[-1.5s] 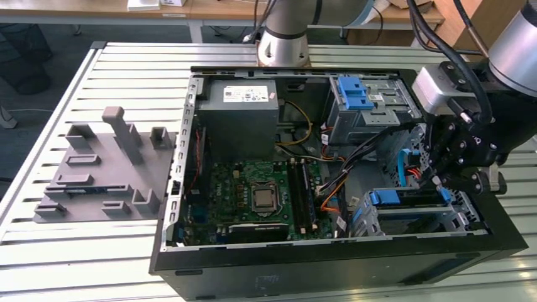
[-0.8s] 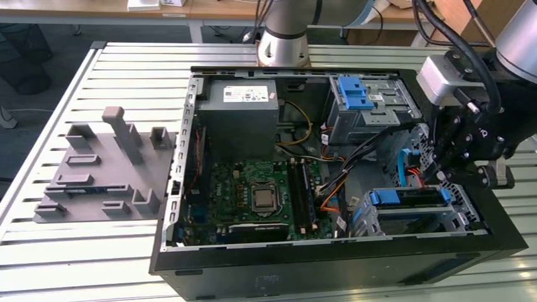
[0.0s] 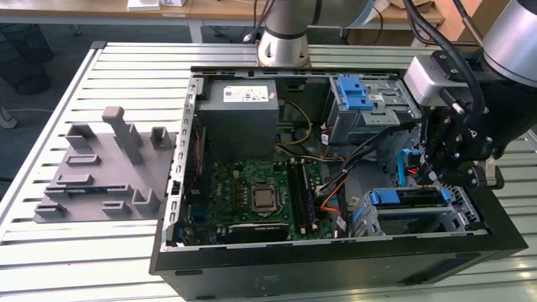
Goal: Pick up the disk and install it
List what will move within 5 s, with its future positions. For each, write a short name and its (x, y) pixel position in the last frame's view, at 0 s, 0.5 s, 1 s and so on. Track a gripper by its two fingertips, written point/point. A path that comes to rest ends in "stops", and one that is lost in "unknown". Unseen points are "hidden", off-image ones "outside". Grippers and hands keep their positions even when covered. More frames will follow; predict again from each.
gripper: (422, 181)/(422, 181) (423, 175)/(423, 176) (419, 175)/(419, 175) (418, 172)/(418, 173) (420, 168)/(420, 168) (418, 163)/(418, 164) (418, 159)/(418, 160) (417, 157)/(417, 157) (416, 157)/(417, 158) (413, 151)/(417, 160) (413, 150)/(418, 159)

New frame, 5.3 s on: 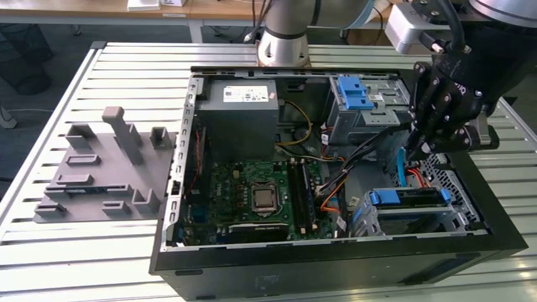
gripper: (413, 149)/(417, 157) (411, 145)/(415, 154) (411, 144)/(415, 153) (409, 145)/(413, 154) (408, 147)/(412, 155) (408, 150)/(412, 159) (409, 155)/(413, 163) (411, 158)/(413, 161) (413, 158)/(414, 161) (413, 161)/(414, 164) (411, 165)/(413, 169)

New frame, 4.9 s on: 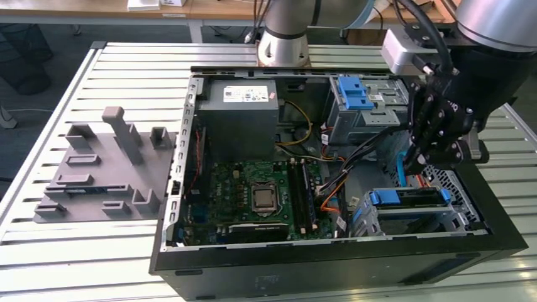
gripper: (412, 164)/(413, 168) (411, 171)/(413, 174) (411, 174)/(412, 177) (410, 175)/(411, 178) (408, 177)/(409, 180) (408, 179)/(409, 182) (409, 180)/(410, 183) (407, 178)/(409, 181) (408, 180)/(409, 184) stops

